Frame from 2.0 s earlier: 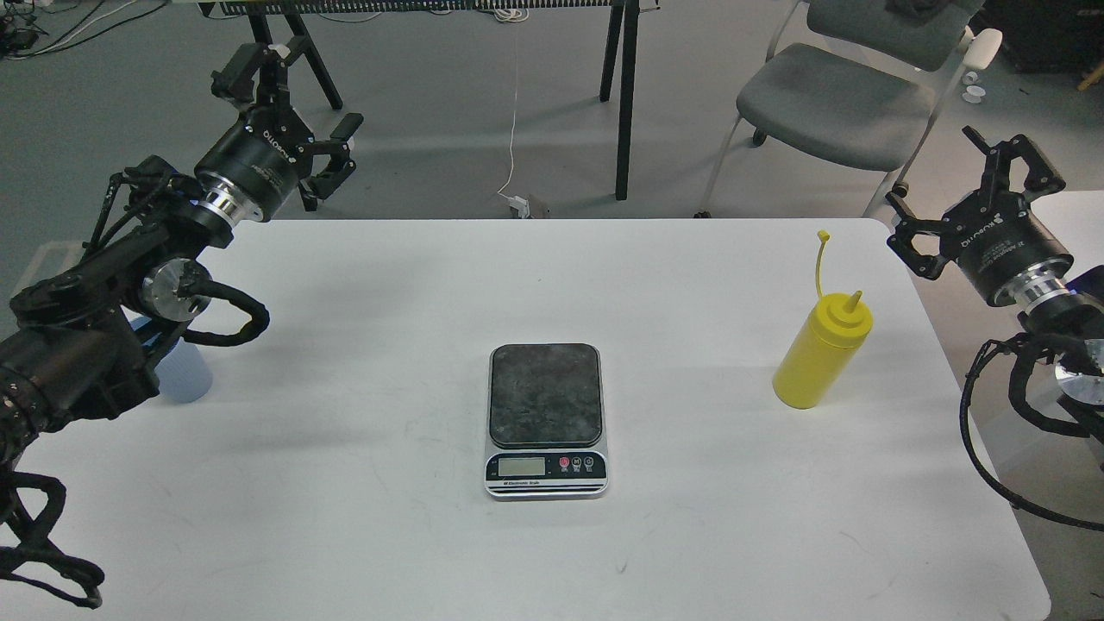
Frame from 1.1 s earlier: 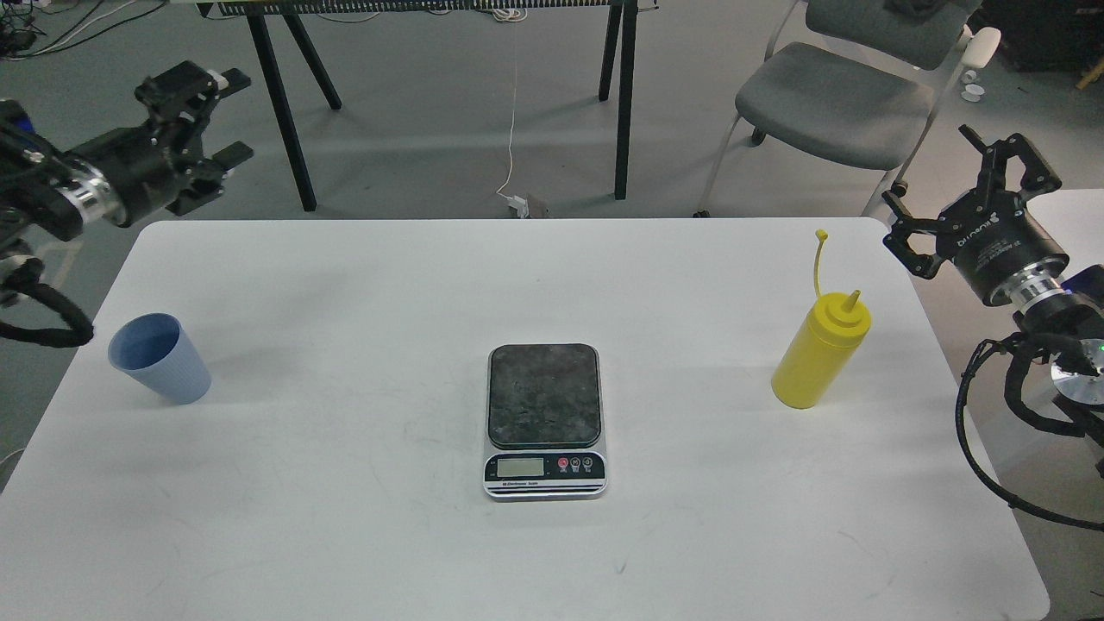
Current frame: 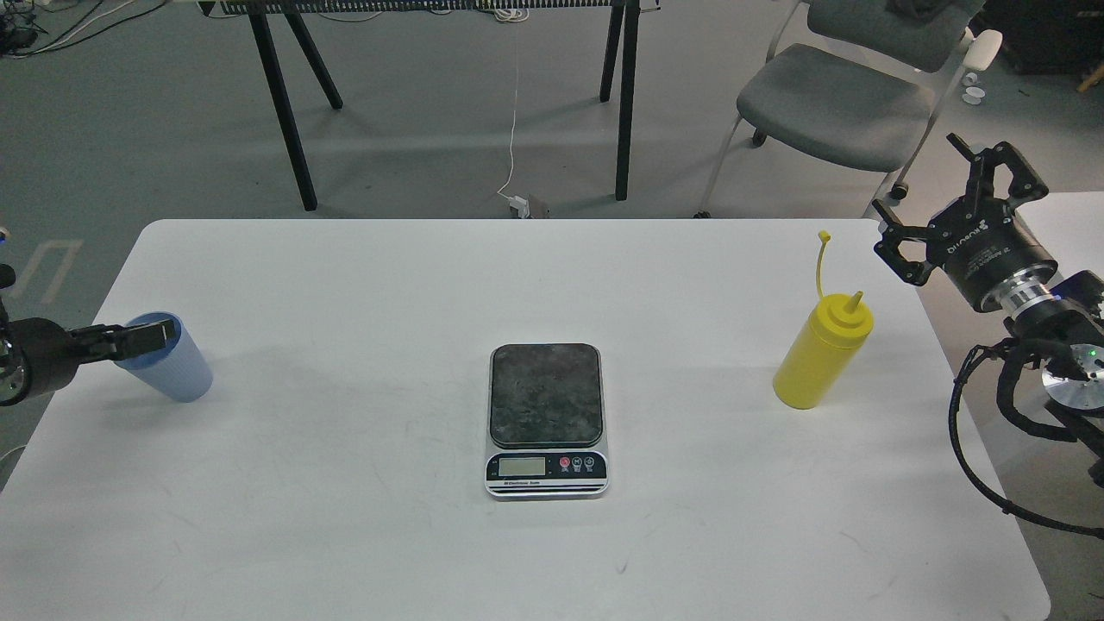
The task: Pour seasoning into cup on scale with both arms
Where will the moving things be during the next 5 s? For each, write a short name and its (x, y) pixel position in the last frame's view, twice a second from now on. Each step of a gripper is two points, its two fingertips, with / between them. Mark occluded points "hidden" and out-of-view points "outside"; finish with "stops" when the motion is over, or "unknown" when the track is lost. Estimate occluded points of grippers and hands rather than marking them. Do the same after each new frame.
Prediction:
blue plastic cup: (166, 357) (161, 362) (172, 361) (267, 328) (362, 295) (473, 305) (518, 329) (537, 351) (546, 366) (562, 361) (562, 361)
robot's left gripper: (175, 332)/(113, 334) (157, 347)/(119, 348) (133, 360)/(131, 360) (149, 331)/(146, 331) (324, 262)/(321, 260) (470, 288)/(467, 284) (515, 316)/(512, 312) (537, 335)/(534, 331) (550, 358)/(535, 339) (572, 331)/(532, 298) outside
robot's right gripper: (956, 136)/(885, 196) (953, 140)/(883, 200) (943, 144)/(874, 203) (942, 149)/(873, 208) (944, 149)/(875, 207) (952, 152)/(882, 210) (955, 153)/(885, 211) (951, 159)/(882, 217) (948, 161)/(880, 219) (948, 165)/(880, 222) (1047, 235)/(965, 281)

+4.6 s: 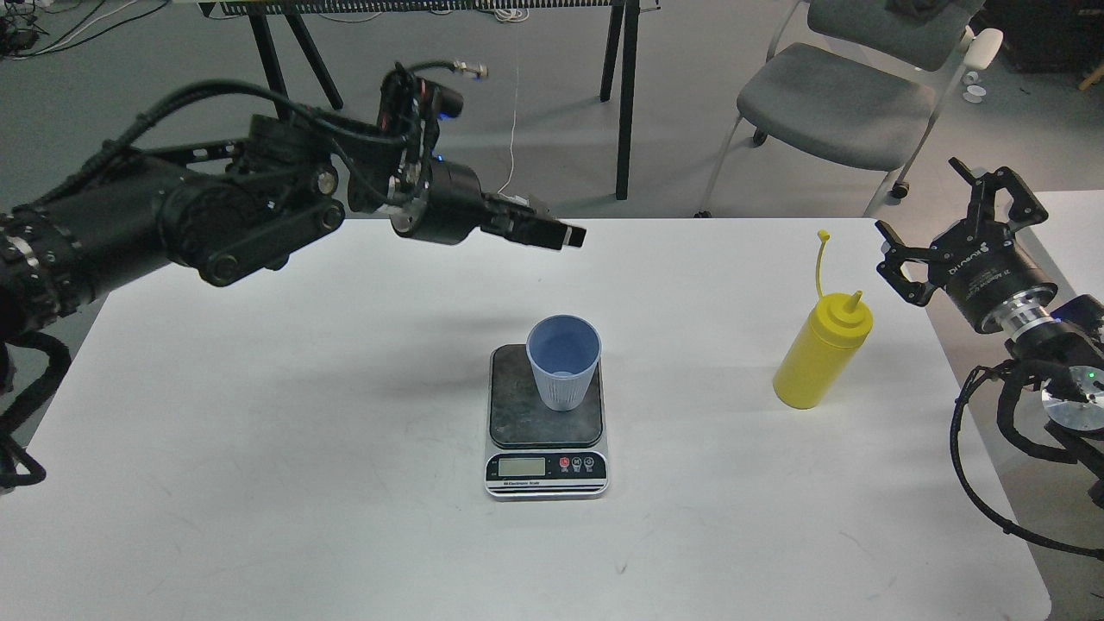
yellow squeeze bottle: (821, 350) (821, 350) (821, 350) (821, 350) (819, 348) (815, 315) (817, 269) (679, 104) (592, 142) (582, 170) (576, 181)
robot's left gripper: (580, 254)/(535, 232) outside/(471, 2) outside/(451, 33) (414, 18)/(413, 84) (378, 9)/(378, 76) (375, 12)/(375, 78) (380, 13)/(380, 79) (378, 2)/(381, 71) outside/(383, 66) (393, 1)/(396, 71) (394, 2)/(396, 72)
robot's right gripper: (956, 162)/(886, 219) (1034, 293)/(954, 335) (928, 386)/(855, 419) (906, 332)/(834, 363) (855, 332)/(787, 362) (842, 310)/(798, 329) (833, 252)/(804, 269) (634, 105)/(635, 129) (565, 194)/(584, 191) (571, 218)/(591, 203) (564, 231)/(583, 215)

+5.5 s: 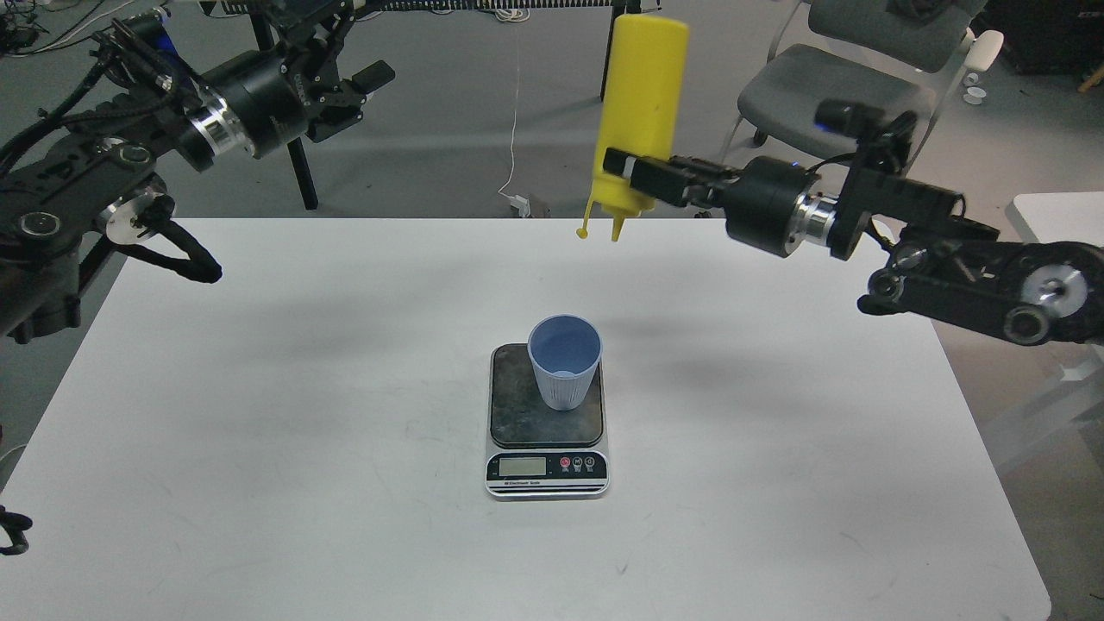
yellow squeeze bottle: (640, 117) (791, 152) (835, 296) (826, 339) (811, 348) (782, 352) (751, 350) (750, 359) (766, 361) stops
robot's left gripper: outside/(393, 68) (393, 2)/(395, 72) (401, 9)/(402, 78) (402, 5)/(403, 74) (393, 13)/(393, 80) (381, 31)/(378, 96) (381, 30)/(377, 95) (385, 38)/(380, 101) (388, 41)/(383, 103) (392, 30)/(389, 94) (372, 31)/(373, 97)
robot's right gripper: (592, 181)/(613, 175) (907, 119)/(872, 146) (833, 262)/(800, 277) (840, 303)/(807, 317) (832, 314)/(800, 328) (801, 318)/(768, 331) (762, 315)/(730, 327) (791, 336)/(723, 357) (818, 355)/(746, 378) (1017, 410)/(939, 446) outside

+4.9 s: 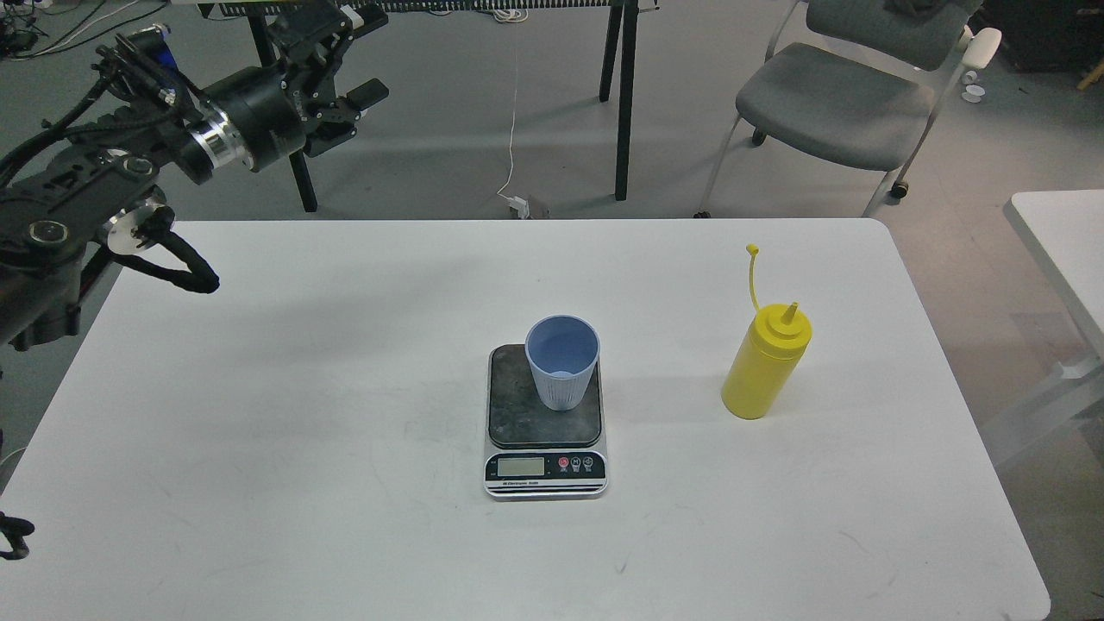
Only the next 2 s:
robot's left gripper: (384, 18)/(385, 86) (280, 82)/(278, 142) (260, 107)/(255, 165) outside/(290, 54) outside/(305, 45)
robot's right gripper: outside outside outside outside/(775, 63) (782, 15)/(721, 90)

